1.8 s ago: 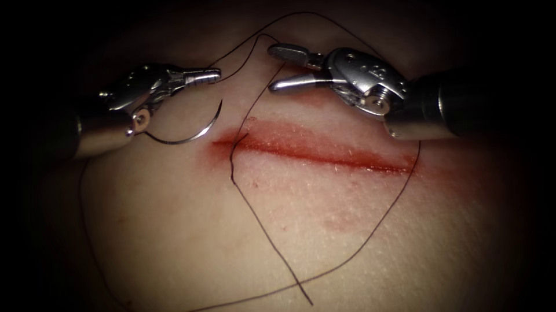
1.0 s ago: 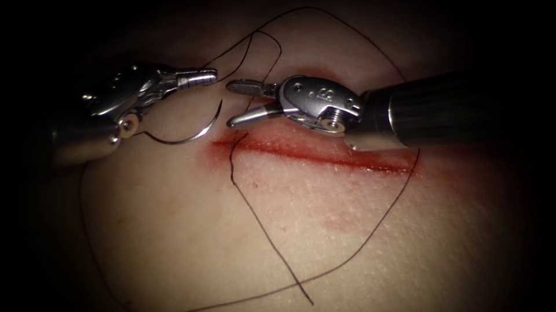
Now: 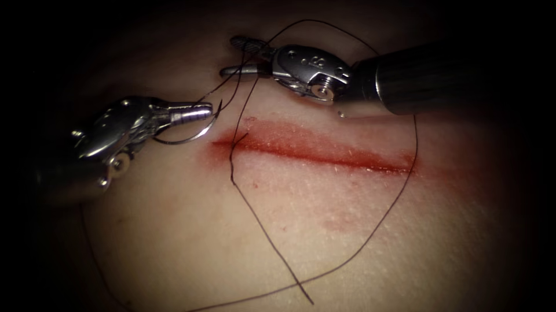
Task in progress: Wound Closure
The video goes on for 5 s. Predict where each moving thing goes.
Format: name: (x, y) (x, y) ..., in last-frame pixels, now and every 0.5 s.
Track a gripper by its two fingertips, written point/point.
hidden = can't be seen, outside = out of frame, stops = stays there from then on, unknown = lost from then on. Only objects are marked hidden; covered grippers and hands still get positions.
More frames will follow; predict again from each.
black suture thread: (245, 175) (246, 173) (250, 177) (254, 190) (253, 191) (253, 190) (254, 189) (251, 194) (248, 193) (248, 195) (246, 199)
left gripper: (211, 106)/(212, 114) (220, 104)/(220, 111) (222, 97)/(222, 104) (226, 83)/(226, 90) (225, 79)/(226, 86) (226, 83)/(226, 90) (227, 90)/(227, 97) (227, 92)/(227, 99) (229, 94)/(229, 101) (229, 96)/(229, 103) (226, 98)/(226, 105)
right gripper: (231, 41)/(221, 73) (227, 26)/(215, 60) (219, 43)/(211, 81) (208, 64)/(206, 107) (207, 85)/(212, 128) (214, 111)/(233, 151) (229, 146)/(260, 180) (235, 197)/(270, 224) (232, 196)/(267, 219) (245, 197)/(278, 216) (245, 204)/(271, 219)

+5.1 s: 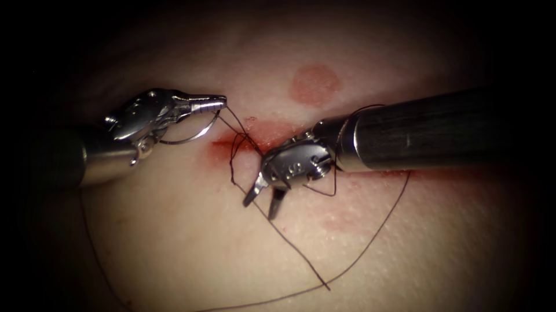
black suture thread: (246, 200) (245, 201) (241, 204) (239, 196) (239, 185) (238, 177) (237, 171) stops
left gripper: (226, 99)/(226, 106) (227, 99)/(227, 106) (226, 100)/(226, 107) (219, 107)/(219, 114) (203, 152)/(203, 160) (197, 194)/(197, 201) (194, 248)/(194, 256) (190, 273)/(190, 281) (189, 272)/(189, 280) stops
right gripper: (245, 205)/(270, 219) (242, 210)/(265, 221) (246, 224)/(252, 226) (243, 191)/(248, 194) (252, 155)/(256, 159) (254, 117)/(257, 123) (261, 80)/(263, 87) (264, 68)/(266, 75) stops

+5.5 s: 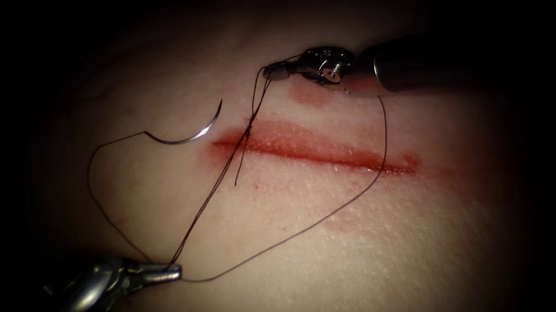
black suture thread: (235, 168) (232, 170) (230, 172) (228, 174) (222, 170) stops
right gripper: (263, 71)/(265, 78) (263, 73)/(265, 80) (262, 75)/(264, 81) (261, 77)/(264, 83) (238, 57)/(241, 64) (266, 44)/(268, 51) (266, 43)/(268, 50) (266, 43)/(268, 50) (262, 43)/(264, 50) (262, 51)/(264, 58) (266, 52)/(269, 59)

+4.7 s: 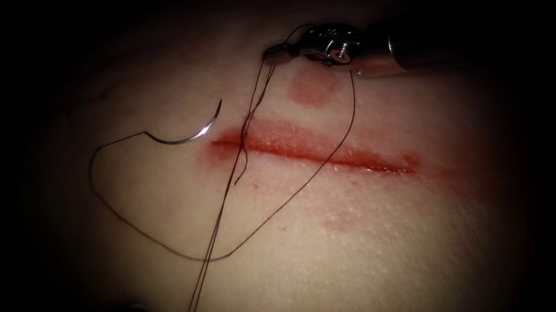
black suture thread: (226, 168) (226, 166) (217, 166) (215, 170) (214, 172) (214, 157) (205, 151) (200, 165) stops
left gripper: outside outside outside outside outside (150, 207)/(142, 275) (124, 70)/(121, 133) (121, 90)/(117, 157) (200, 99)/(195, 167) (204, 102)/(198, 164) (203, 105)/(198, 166)
right gripper: (263, 55)/(266, 62) (268, 49)/(271, 56) (271, 35)/(274, 42) (273, 36)/(275, 42) (284, 41)/(282, 64) (322, 64)/(324, 94) (333, 69)/(336, 104) (327, 54)/(330, 87) (319, 71)/(321, 107) (317, 117)/(323, 159) (317, 111)/(316, 155)

